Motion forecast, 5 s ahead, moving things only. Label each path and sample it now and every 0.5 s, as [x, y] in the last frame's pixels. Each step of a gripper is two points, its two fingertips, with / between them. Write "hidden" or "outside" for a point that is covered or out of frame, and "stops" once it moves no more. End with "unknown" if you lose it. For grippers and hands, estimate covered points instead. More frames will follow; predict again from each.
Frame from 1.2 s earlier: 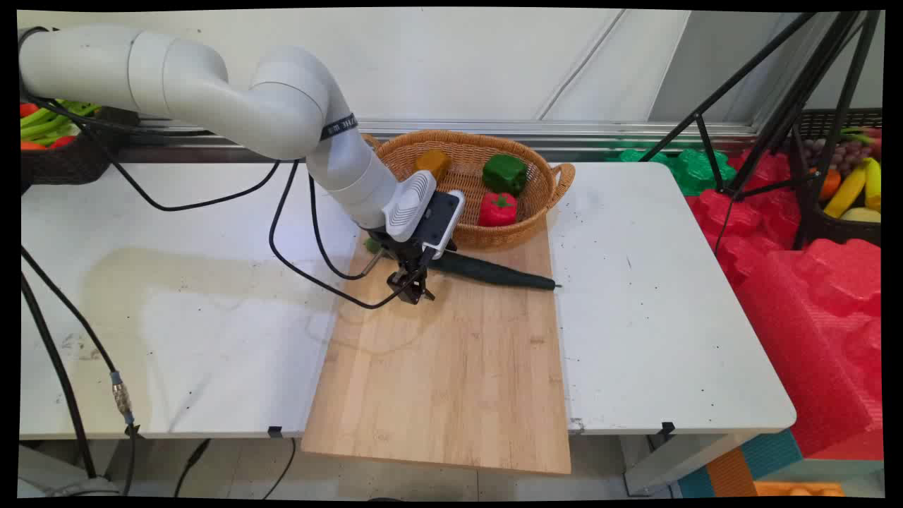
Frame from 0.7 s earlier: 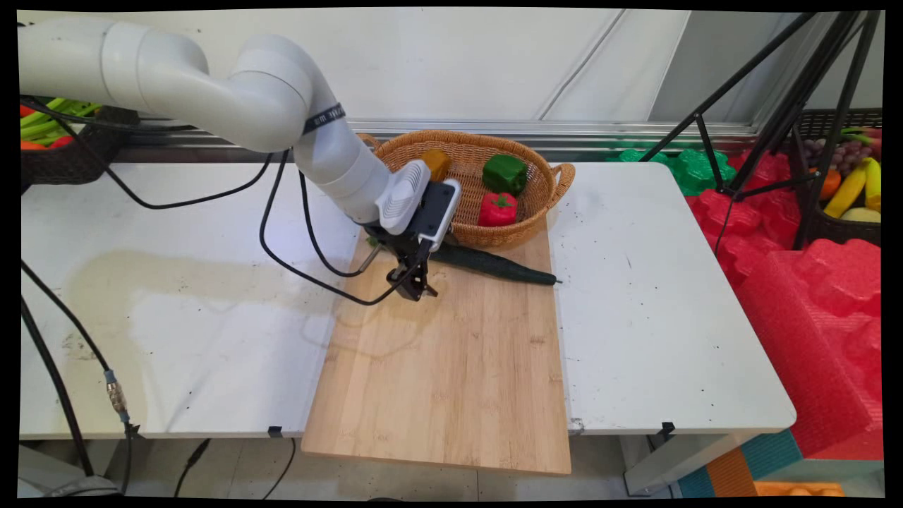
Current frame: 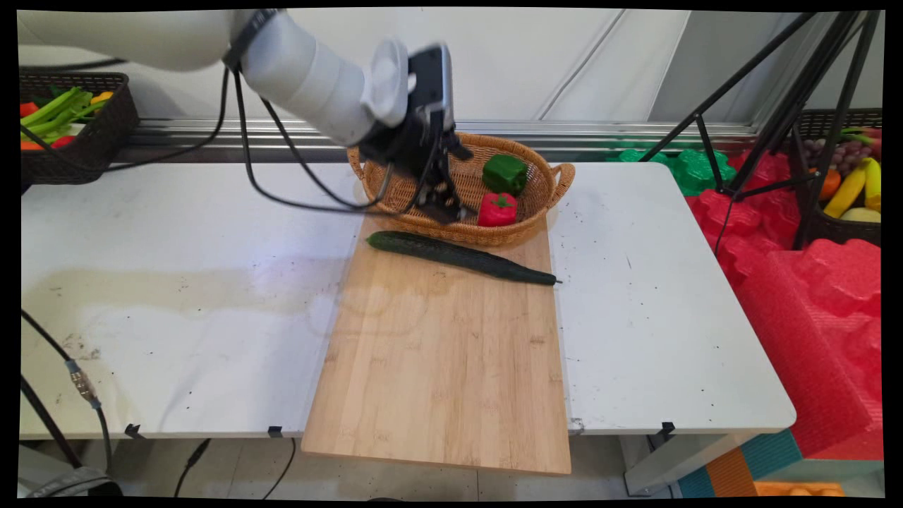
yellow bell pepper: hidden [432, 167] [432, 167] [432, 167] [432, 167] [432, 167] [429, 165] [442, 155] [456, 143] [470, 136] [471, 211]
black robot gripper: [470, 214]/[470, 155] [475, 145]/[471, 106] [455, 126]/[463, 115] [438, 147]/[444, 138] [436, 169]/[442, 158] [441, 179]/[447, 168] [440, 174]/[446, 163] [449, 167]/[451, 150] [458, 159]/[456, 135] [467, 156]/[462, 125] [459, 230]/[462, 194]

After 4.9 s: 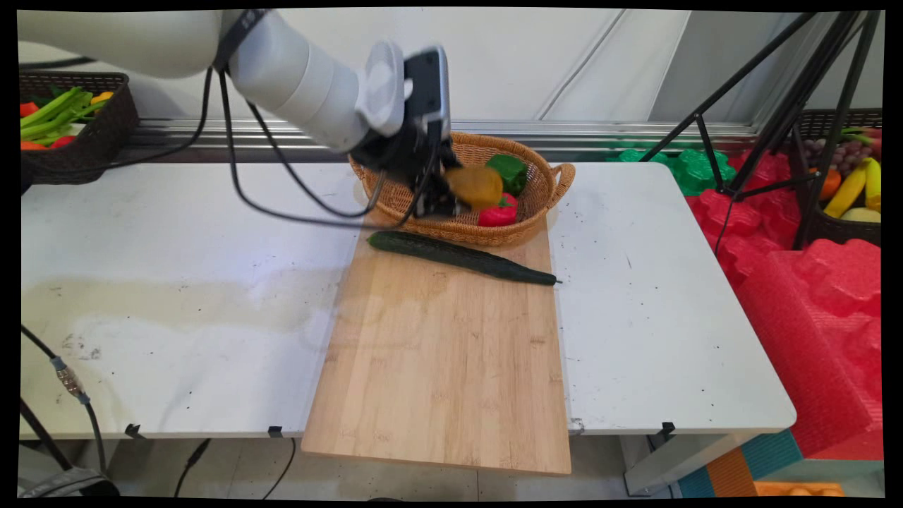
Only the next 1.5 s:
yellow bell pepper: [474, 188] [463, 272] [468, 327] [472, 355]
black robot gripper: [463, 207]/[464, 171] [450, 292]/[458, 256] [454, 346]/[467, 310] [457, 371]/[472, 338]

